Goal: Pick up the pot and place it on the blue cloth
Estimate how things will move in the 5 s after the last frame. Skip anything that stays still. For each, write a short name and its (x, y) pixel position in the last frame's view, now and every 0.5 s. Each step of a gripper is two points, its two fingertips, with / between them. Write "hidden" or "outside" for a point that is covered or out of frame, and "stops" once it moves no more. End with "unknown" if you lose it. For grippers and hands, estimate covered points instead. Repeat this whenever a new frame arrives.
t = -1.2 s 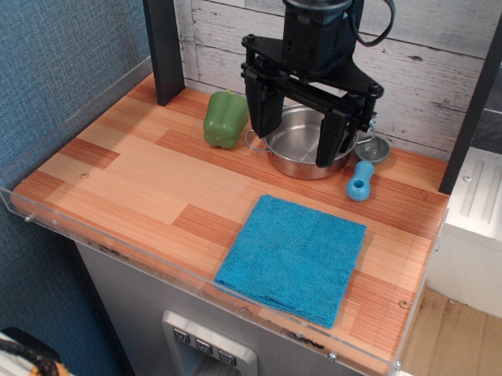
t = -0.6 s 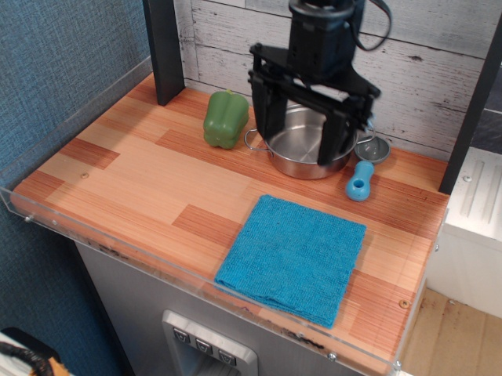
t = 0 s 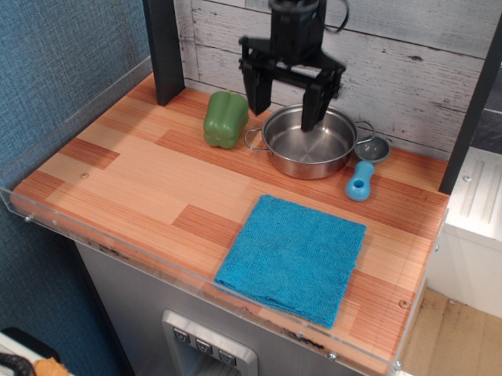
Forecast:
steel pot with two handles: (309, 142) (309, 142) (309, 142) (309, 142) (307, 140) (294, 141) (275, 144) (274, 144) (274, 156) (274, 201) (293, 233)
black robot gripper: (259, 113)/(307, 130) (266, 130)/(309, 150) (275, 135)/(316, 157) (285, 146)/(324, 169) (292, 154)/(323, 177) (297, 159)/(316, 176) (300, 162)/(307, 170) (299, 151)/(307, 159) (298, 156)/(306, 164) (297, 201)/(306, 209) (318, 240)/(325, 248)

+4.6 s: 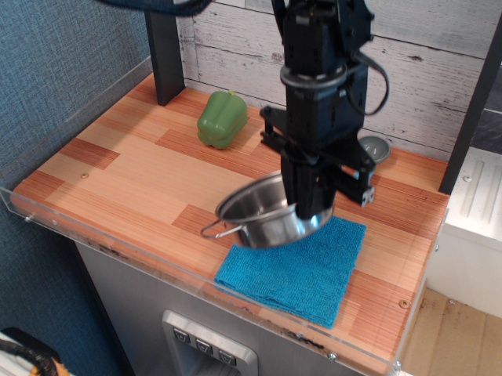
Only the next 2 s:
steel pot with two handles: (275, 210) (296, 232) (313, 230) (319, 230) (319, 230)
blue cloth: (293, 258) (293, 257) (297, 247) (299, 244) (299, 244)
black robot gripper: (297, 210)/(306, 219) (320, 243)/(330, 253) (334, 257)/(352, 279) (312, 217)/(351, 252) (261, 150)/(321, 186)

